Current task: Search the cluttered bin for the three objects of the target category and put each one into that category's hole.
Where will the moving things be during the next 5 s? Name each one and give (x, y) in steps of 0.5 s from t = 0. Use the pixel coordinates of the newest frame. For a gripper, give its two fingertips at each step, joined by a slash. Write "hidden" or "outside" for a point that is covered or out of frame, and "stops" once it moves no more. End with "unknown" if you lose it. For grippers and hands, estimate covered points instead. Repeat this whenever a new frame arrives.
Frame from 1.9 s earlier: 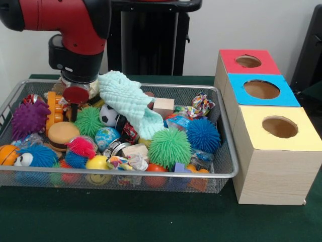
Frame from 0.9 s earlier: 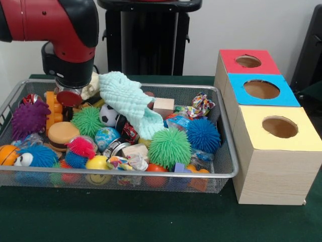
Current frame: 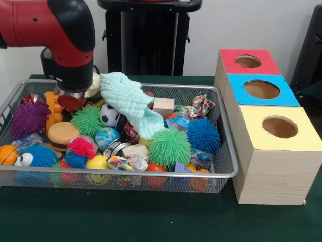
small brown plush animal: (74, 111) (74, 111) (74, 109) (73, 97) (78, 85) (112, 70) (139, 52) (164, 50) (194, 44) (211, 33) (222, 29)
gripper: (79, 114)/(78, 118) (80, 116)/(80, 116) (78, 115)/(78, 115) (67, 95)/(67, 95) (72, 83)/(72, 83) (103, 70)/(103, 70) (130, 49)/(130, 49) (159, 51)/(159, 51) (190, 44)/(190, 44) (206, 31)/(206, 31) (221, 27)/(221, 27)

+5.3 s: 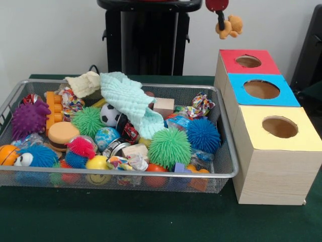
small brown plush animal: (229, 27) (235, 27) (247, 28) (249, 30) (245, 32) (248, 35) (247, 38) stops
gripper: (224, 26)/(224, 26) (228, 27)/(228, 27) (241, 26)/(241, 26) (243, 29)/(243, 29) (238, 31)/(238, 31) (241, 34)/(241, 34) (241, 37)/(241, 37) stops

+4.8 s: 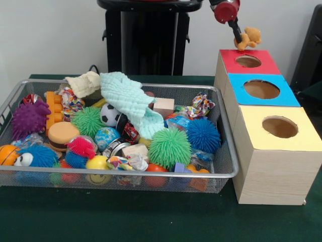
small brown plush animal: (248, 38) (251, 38) (255, 43) (256, 45) (255, 45) (255, 46) (254, 46) (254, 47) (254, 47) (253, 49) (250, 56)
gripper: (242, 38)/(242, 38) (244, 39)/(244, 39) (248, 43)/(248, 43) (249, 45)/(249, 45) (249, 46)/(249, 46) (248, 46)/(248, 46) (248, 47)/(248, 47) (247, 48)/(247, 48) (247, 49)/(247, 49) (246, 51)/(246, 51) (240, 59)/(240, 59)

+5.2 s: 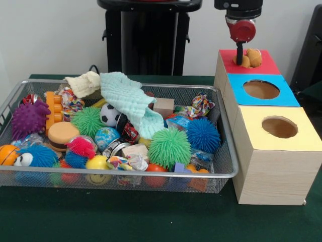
small brown plush animal: (249, 59) (249, 60) (249, 60) (249, 61) (249, 61) (248, 59) (240, 54) (215, 69) (200, 84) stops
gripper: (240, 62)/(240, 62) (240, 62)/(240, 62) (240, 62)/(240, 62) (239, 61)/(241, 68) (239, 61)/(241, 68) (239, 60)/(241, 67) (228, 52)/(229, 59) (211, 40)/(210, 47) (214, 43)/(213, 51) (203, 44)/(200, 52) (189, 43)/(186, 51)

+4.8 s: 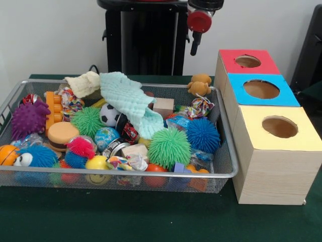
small brown plush animal: (200, 85) (200, 85) (200, 85) (200, 85) (200, 85) (200, 85) (205, 88) (206, 90) (207, 90) (211, 91) (212, 92)
gripper: (196, 45)/(194, 53) (177, 40)/(172, 48) (183, 51)/(179, 59) (192, 61)/(189, 69) (197, 63)/(194, 72) (198, 64)/(196, 72) (202, 68)/(199, 76) (205, 70)/(203, 77) (212, 72)/(210, 80) (217, 74)/(215, 81) (217, 75)/(216, 81)

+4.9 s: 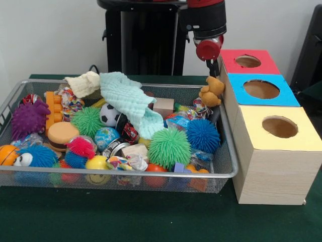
small brown plush animal: (212, 92) (212, 96) (212, 97) (212, 99) (210, 110) (210, 113) stops
gripper: (217, 75)/(216, 81) (219, 78)/(218, 83) (222, 79)/(221, 84) (221, 82)/(221, 87) (219, 86)/(219, 90) (203, 93)/(205, 99) (195, 97)/(197, 104) (187, 101)/(187, 108) (198, 99)/(199, 105) (210, 94)/(211, 100) (212, 95)/(213, 102)

